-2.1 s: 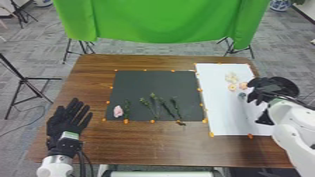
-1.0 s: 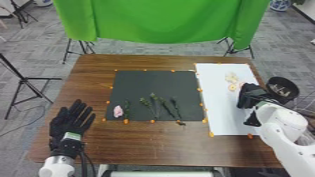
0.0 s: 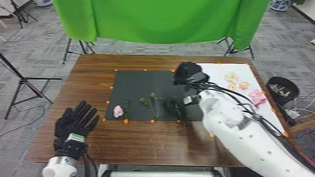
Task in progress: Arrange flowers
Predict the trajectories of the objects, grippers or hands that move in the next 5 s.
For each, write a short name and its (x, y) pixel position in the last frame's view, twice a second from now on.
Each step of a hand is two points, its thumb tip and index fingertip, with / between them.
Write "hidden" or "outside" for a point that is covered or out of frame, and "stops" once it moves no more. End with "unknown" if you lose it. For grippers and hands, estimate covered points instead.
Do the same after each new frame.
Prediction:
large pink flower: (257, 97) (257, 97) (257, 97) (257, 97) (257, 97) hidden hidden hidden hidden (251, 98) (231, 85)
left: (69, 109)/(84, 101) (69, 105)/(84, 98) (70, 101)/(84, 94) (70, 98)/(84, 90) (67, 99)/(80, 92) (66, 99)/(80, 92) (65, 103)/(79, 95) (65, 105)/(79, 98) (65, 107)/(79, 100) stops
right: (176, 84)/(175, 81) (160, 89)/(158, 86) (144, 94)/(142, 90) (128, 99)/(125, 95) (128, 100)/(123, 91) (155, 86)/(152, 70) (208, 85)/(212, 69) (237, 99)/(240, 84) (243, 102)/(245, 92) (250, 105)/(249, 100) (231, 91)/(232, 84)

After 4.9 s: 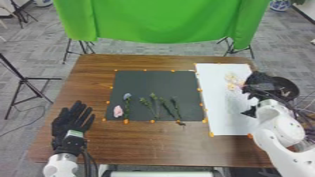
large pink flower: (245, 86) (178, 83) (150, 93) (152, 92) (155, 92) (156, 92) (155, 91) (156, 93) (151, 94) (145, 95) (139, 96)
left: (65, 109)/(79, 101) (65, 109)/(79, 101) (68, 105)/(82, 98) (67, 105)/(81, 98) (67, 105)/(81, 98) (68, 105)/(82, 98) (70, 104)/(85, 98) stops
right: (244, 92)/(245, 85) (182, 87)/(179, 81) (152, 97)/(150, 91) (152, 96)/(149, 90) (157, 94)/(154, 88) (161, 93)/(160, 87) (156, 95)/(153, 89) (155, 96)/(152, 91) (151, 97)/(148, 92) (146, 98)/(142, 92) (141, 99)/(137, 93)

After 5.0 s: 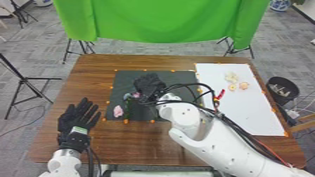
large pink flower: (139, 96) (140, 103) stops
right: (141, 99)/(137, 93) (141, 104)/(135, 97) (169, 87)/(168, 69) (227, 82)/(228, 71) (235, 93)/(231, 87) (230, 97)/(226, 91) (221, 95)/(217, 89) (196, 96)/(192, 91) (159, 100)/(157, 94) (162, 101)/(160, 96) (160, 102)/(158, 97)

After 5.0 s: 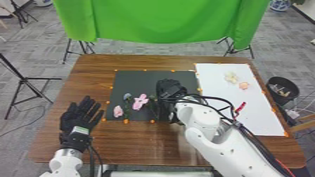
peach flower: (244, 86) (244, 86) (244, 86) (244, 86) hidden (241, 91) (199, 91) (172, 94) (171, 100) (175, 108) (178, 111)
right: (160, 102)/(158, 97) (162, 103)/(157, 94) (176, 94)/(176, 80) (231, 84)/(236, 70) (241, 92)/(241, 86) (240, 96)/(240, 90) (200, 96)/(200, 90) (174, 99)/(172, 92) (173, 104)/(171, 97) (174, 106)/(170, 96) (194, 93)/(197, 78)

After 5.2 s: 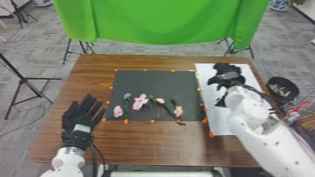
cream white flower: hidden (231, 78) hidden (217, 90) (192, 104) (193, 108) stops
left: (75, 102)/(89, 94) (77, 102)/(91, 94) (78, 99)/(93, 92) (78, 98)/(92, 91) (78, 98)/(92, 91) (77, 99)/(91, 92) (75, 98)/(89, 91) (66, 82)/(80, 74) (60, 72)/(74, 62) (56, 78)/(70, 67) (55, 79)/(70, 69)
right: (208, 83)/(215, 67) (226, 86)/(226, 72) (226, 90)/(225, 83) (215, 95)/(214, 86) (193, 109)/(189, 98) (188, 111)/(183, 89) (199, 83)/(205, 68) (226, 76)/(231, 57) (234, 75)/(238, 54) (235, 79)/(239, 58) (234, 81)/(237, 61)

